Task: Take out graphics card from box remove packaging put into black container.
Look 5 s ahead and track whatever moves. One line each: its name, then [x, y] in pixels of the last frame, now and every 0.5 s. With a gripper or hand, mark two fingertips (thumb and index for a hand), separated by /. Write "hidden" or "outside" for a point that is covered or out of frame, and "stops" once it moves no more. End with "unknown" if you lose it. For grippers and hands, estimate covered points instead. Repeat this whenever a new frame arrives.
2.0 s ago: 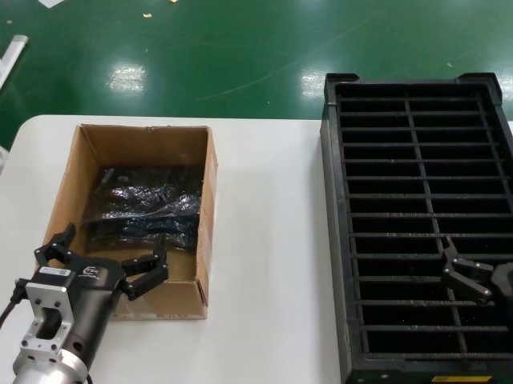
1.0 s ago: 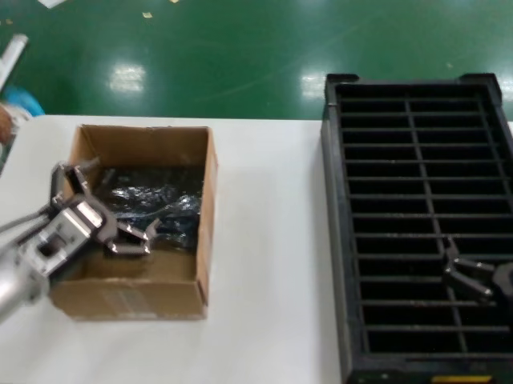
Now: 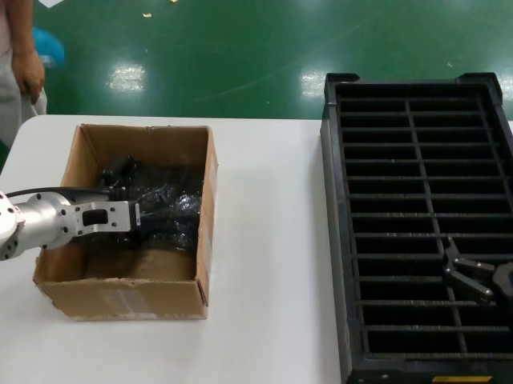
translucent anti-static bag: [144, 203] [144, 203] [145, 204] [142, 191] [136, 170] [148, 158] [176, 184] [181, 196] stops
graphics card with silver bracket: [136, 203] [136, 203] [136, 204] [132, 192] [124, 172] [128, 163] [153, 187] [161, 197] stops
human hand: [23, 93]/[34, 102] [4, 93]/[9, 94] outside outside outside outside outside outside outside outside outside
robot's left gripper: [146, 164]/[152, 223] [138, 176]/[141, 216] [142, 198]/[143, 214] [139, 181]/[139, 185] [122, 136]/[123, 140] [115, 115]/[116, 120] [163, 166]/[164, 171] stops
robot's right gripper: [443, 243]/outside [443, 243]/outside [443, 243]/outside [443, 243]/outside [443, 243]/outside [443, 243]/outside [443, 243]/outside [414, 202]/[501, 191] [338, 201]/[413, 158] [276, 266]/[317, 216] [241, 260]/[260, 232]

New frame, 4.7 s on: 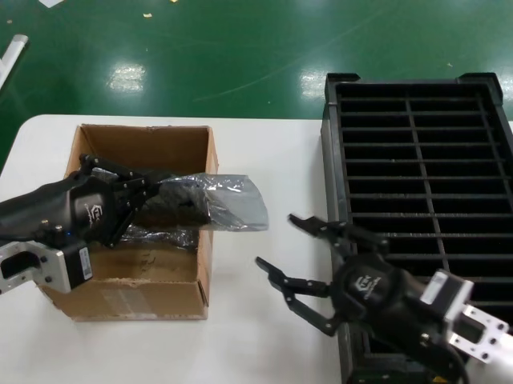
robot's right gripper: [258, 275]/[293, 227] [239, 243]/[249, 226] [229, 215]/[232, 210] [214, 220]/[217, 215] [198, 229]/[207, 215] [190, 220]/[196, 209] [198, 215]/[201, 210] [210, 218]/[212, 213] [213, 222]/[217, 215] [207, 222]/[218, 204] [199, 217]/[209, 201]

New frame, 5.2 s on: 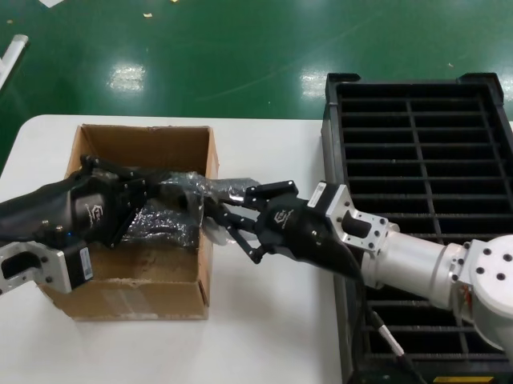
translucent anti-static bag: [173, 197] [176, 198] [170, 198] [178, 191] [181, 188] [184, 186] stops
graphics card with silver bracket: [164, 198] [181, 208] [195, 222] [260, 226] [300, 226] [341, 226] [376, 231] [394, 280] [420, 310] [430, 327] [433, 327]
robot's right gripper: [204, 212]/[212, 200] [215, 232]/[220, 222] [207, 238]/[211, 227] [286, 243]/[291, 232] [390, 218]/[396, 207] [389, 223]/[395, 212] [399, 244]/[401, 232] [426, 300]/[426, 287] [452, 324]/[452, 312] [463, 343]/[462, 330] [465, 341]/[464, 329]

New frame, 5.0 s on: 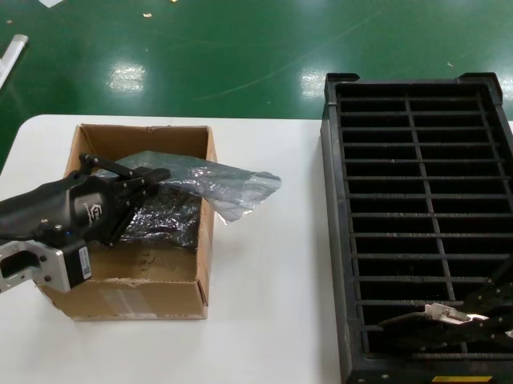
translucent anti-static bag: [187, 183] [187, 183] [187, 183] [187, 183] [187, 183] [190, 183] [290, 118] [293, 192] [285, 215] [277, 238] [270, 256]
graphics card with silver bracket: [433, 327] [429, 328] [425, 329] [415, 334] [410, 335] stops
robot's left gripper: [164, 168]/[165, 173] [164, 168]/[165, 173] [164, 168]/[165, 173] [164, 168]/[165, 173] [164, 168]/[165, 173] [166, 167]/[166, 172] [246, 121]/[249, 126] [271, 190]/[275, 192] [251, 196]/[261, 201] [186, 51]/[223, 82] [186, 62]/[247, 109]
robot's right gripper: [465, 341]/[464, 329] [466, 339]/[465, 327] [454, 334]/[452, 323] [439, 341]/[436, 319] [406, 266]/[416, 224] [451, 171]/[507, 111] [452, 178]/outside [452, 179]/outside [452, 179]/outside [450, 179]/outside [435, 179]/[511, 115]

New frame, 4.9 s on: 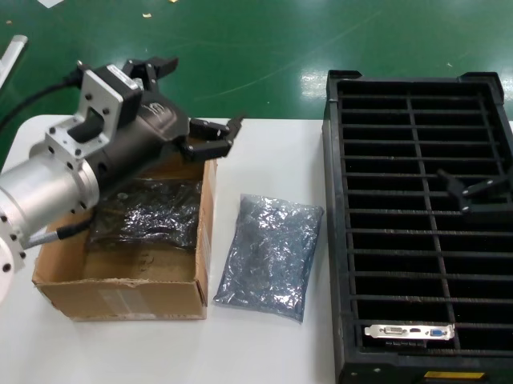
robot's left gripper: [189, 60]/[243, 103] [176, 79]/[251, 128] [153, 108]/[235, 148] [119, 152]/[204, 177] [79, 211]/[165, 222] [71, 223]/[158, 232] stops
robot's right gripper: [438, 179]/[511, 112] [428, 182]/[508, 127] [428, 191]/[511, 151] [435, 209]/outside [445, 238]/outside [446, 245]/outside stops

